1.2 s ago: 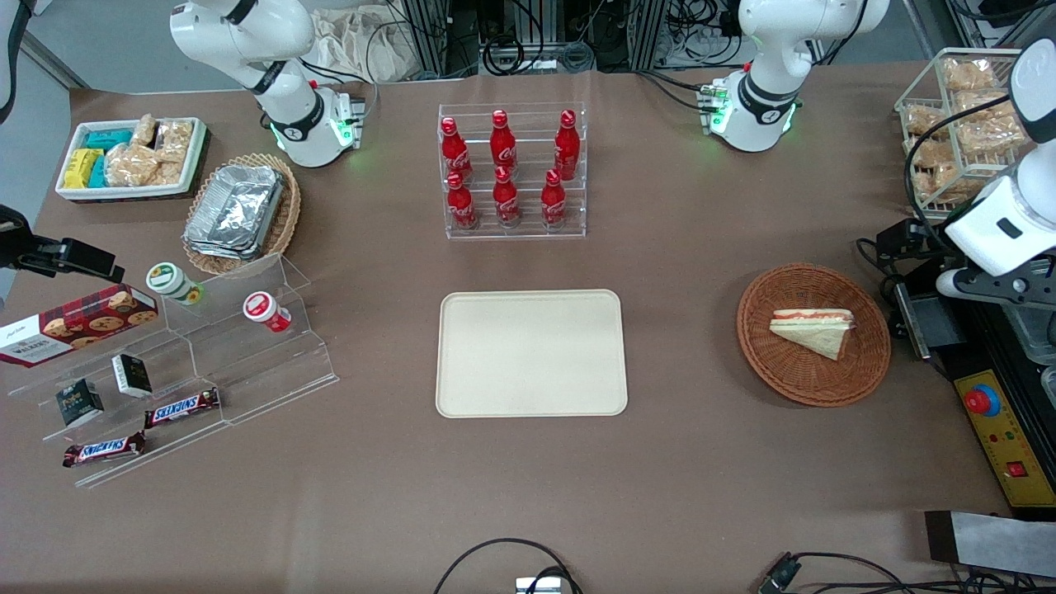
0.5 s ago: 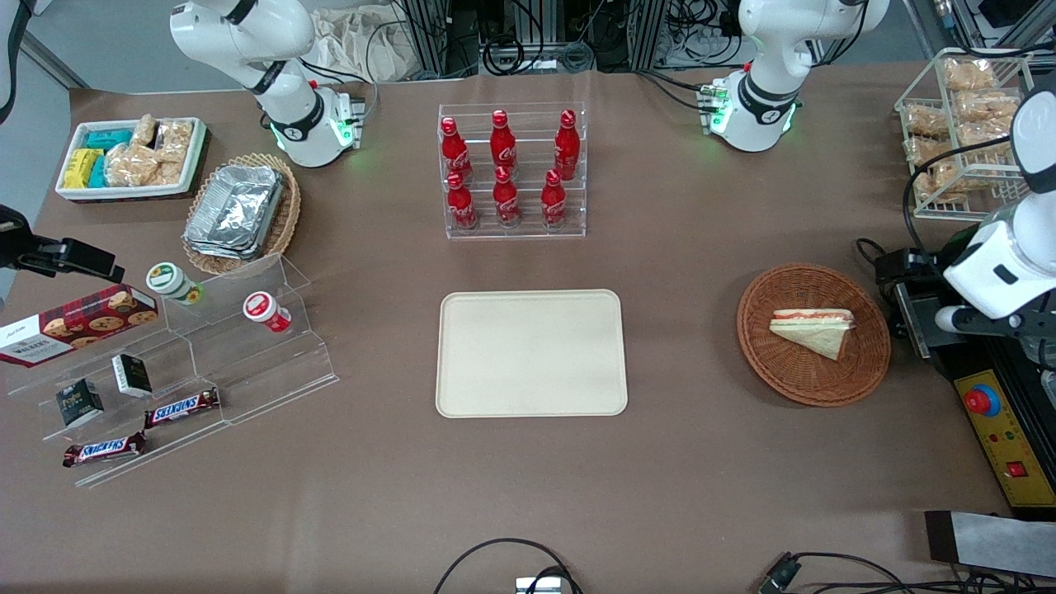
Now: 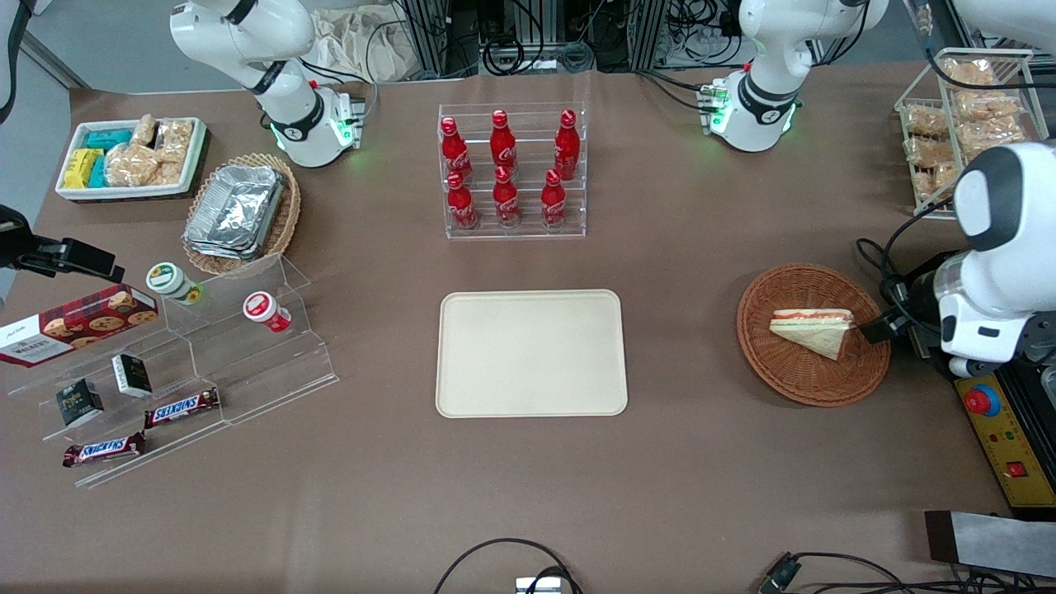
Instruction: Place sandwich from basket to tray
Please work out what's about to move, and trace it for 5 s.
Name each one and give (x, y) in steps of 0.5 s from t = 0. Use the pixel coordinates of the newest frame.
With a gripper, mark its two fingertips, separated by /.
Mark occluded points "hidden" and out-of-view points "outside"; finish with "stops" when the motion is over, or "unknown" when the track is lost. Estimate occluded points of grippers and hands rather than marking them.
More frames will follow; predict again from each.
triangular sandwich: (813, 330) (813, 330) (813, 330) (813, 330) (813, 330) (809, 333) (768, 325) (728, 317) hidden hidden hidden
gripper: (865, 330)/(909, 300) (848, 346)/(871, 307) (844, 341)/(860, 301) (835, 340)/(851, 300) (824, 344)/(833, 315) (822, 344)/(826, 329) (840, 336)/(847, 327) (729, 330)/(741, 327) (603, 351)/(614, 351) (590, 360)/(601, 359) (582, 366)/(624, 360)

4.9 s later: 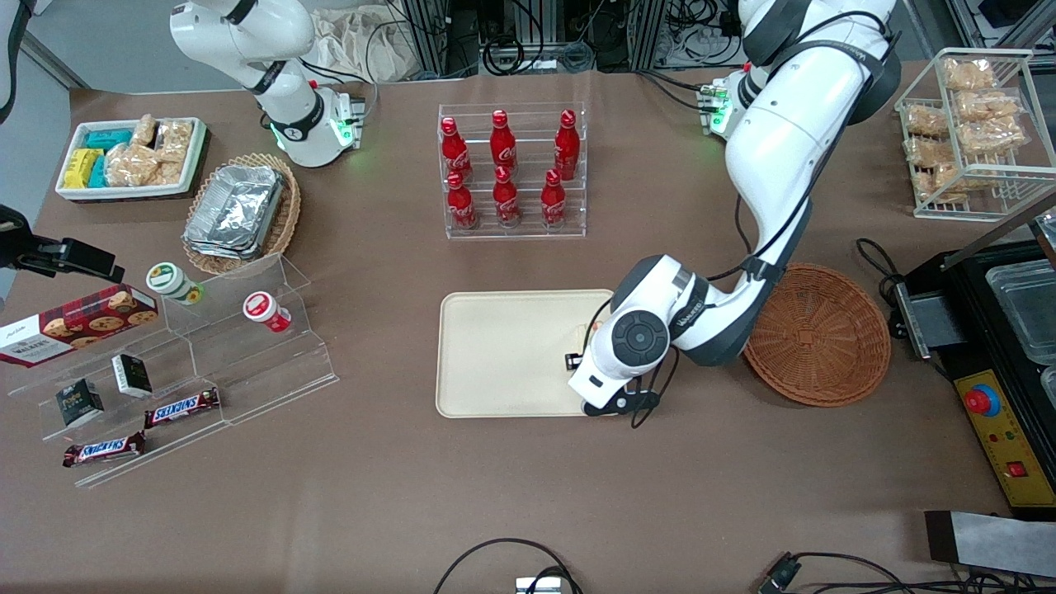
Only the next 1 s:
gripper: (581, 365)/(615, 360) (671, 360)/(723, 345) (763, 314)/(822, 306)

